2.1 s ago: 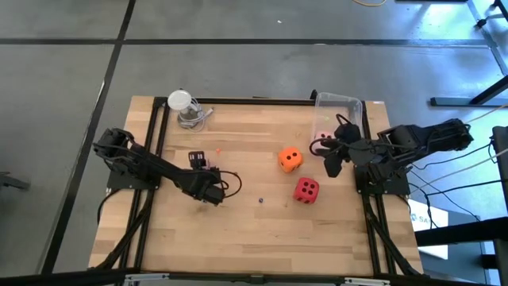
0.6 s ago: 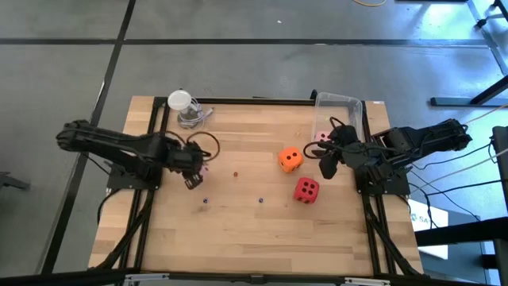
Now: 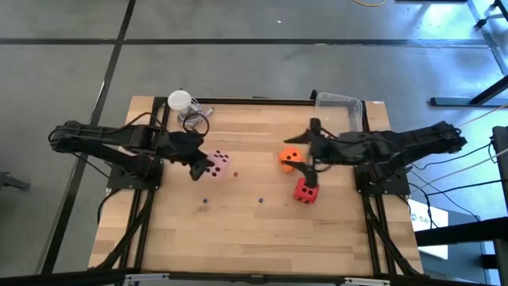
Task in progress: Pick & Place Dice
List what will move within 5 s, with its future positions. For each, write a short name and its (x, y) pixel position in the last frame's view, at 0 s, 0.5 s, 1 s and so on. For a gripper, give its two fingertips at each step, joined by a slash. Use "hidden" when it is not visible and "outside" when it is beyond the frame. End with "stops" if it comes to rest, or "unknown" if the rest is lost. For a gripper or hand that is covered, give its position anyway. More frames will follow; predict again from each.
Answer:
large pink die: (216, 164) (228, 162) (231, 164) (232, 165) (232, 167) (231, 169) (230, 169) (229, 167) (237, 166) (290, 127) (331, 120)
robot's left gripper: (210, 159)/(211, 161) (219, 156)/(220, 158) (223, 157)/(223, 158) (224, 157)/(224, 158) (225, 159)/(225, 160) (224, 161)/(224, 161) (224, 161)/(224, 162) (224, 152)/(225, 156) (212, 133)/(212, 138) (204, 139)/(204, 144) (204, 140)/(204, 146)
robot's right gripper: (281, 161)/(283, 142) (255, 172)/(255, 146) (246, 175)/(243, 150) (243, 180)/(238, 156) (237, 178)/(232, 157) (236, 174)/(233, 164) (235, 175)/(234, 165) (235, 173)/(234, 163) (241, 168)/(241, 160) (291, 130)/(296, 126) (337, 117)/(343, 115)

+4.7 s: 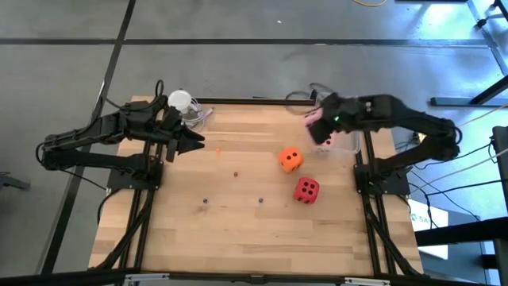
large pink die: (319, 124) (340, 118) (333, 116) (331, 116) (330, 116) (329, 116) (327, 119) stops
robot's right gripper: (316, 123)/(322, 119) (339, 119)/(345, 118) (329, 113)/(334, 112) (330, 113)/(334, 111) (329, 113)/(333, 111) (328, 112)/(332, 110) (324, 113)/(335, 109) (322, 115)/(336, 108) (315, 121)/(327, 114) (300, 153)/(308, 144) (288, 184)/(292, 172)

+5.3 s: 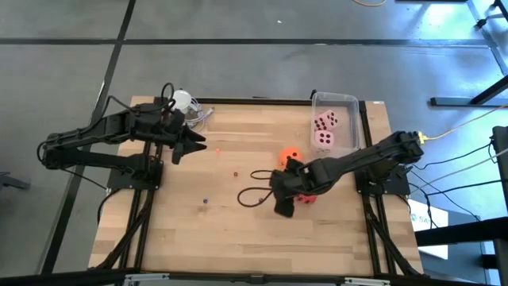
robot's right gripper: (276, 196)/(280, 184) (266, 201)/(268, 189) (259, 201)/(261, 190) (260, 204)/(262, 193) (260, 207)/(262, 196) (260, 204)/(261, 198) (261, 202)/(261, 200) (265, 197)/(266, 195) (289, 165)/(291, 163) (332, 141)/(333, 141) (347, 134)/(349, 133)

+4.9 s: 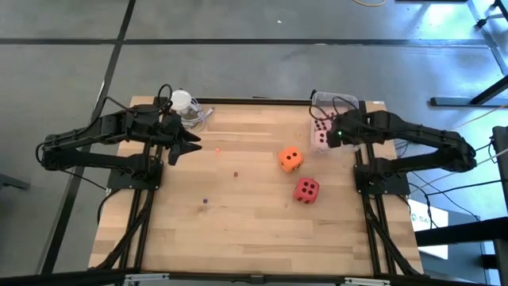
robot's right gripper: (345, 136)/(347, 135) (344, 133)/(346, 132) (340, 136)/(347, 133) (333, 139)/(347, 133) (339, 139)/(351, 135) (340, 141)/(351, 137) (326, 137)/(337, 134) (315, 134)/(325, 132) (322, 142)/(331, 138) (322, 172)/(327, 165) (316, 192)/(320, 181)

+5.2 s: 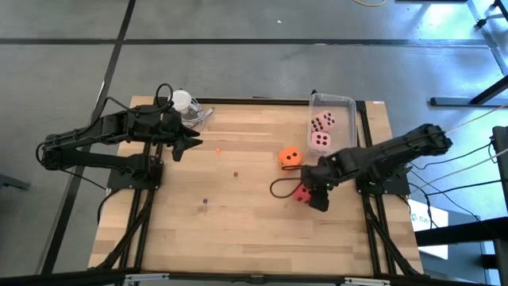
robot's right gripper: (313, 196)/(315, 186) (301, 205)/(302, 196) (305, 199)/(308, 183) (303, 198)/(307, 183) (299, 198)/(305, 184) (301, 203)/(307, 185) (302, 205)/(307, 185) (295, 203)/(303, 183) (299, 204)/(307, 184) (303, 197)/(311, 180) (304, 195)/(310, 184)

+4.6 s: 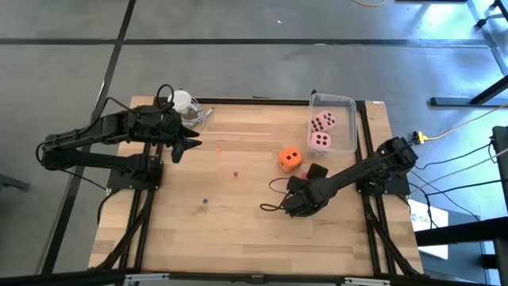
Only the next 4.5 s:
large red die: (308, 186) (308, 186) hidden hidden (323, 147) (339, 126) (337, 128) stops
robot's right gripper: (304, 196)/(310, 181) (304, 195)/(310, 184) (302, 199)/(308, 189) (297, 188)/(304, 182) (325, 145)/(333, 142) (340, 125)/(349, 123) (334, 129)/(341, 126) (333, 130)/(339, 126) (333, 130)/(339, 127) (323, 131)/(337, 123)

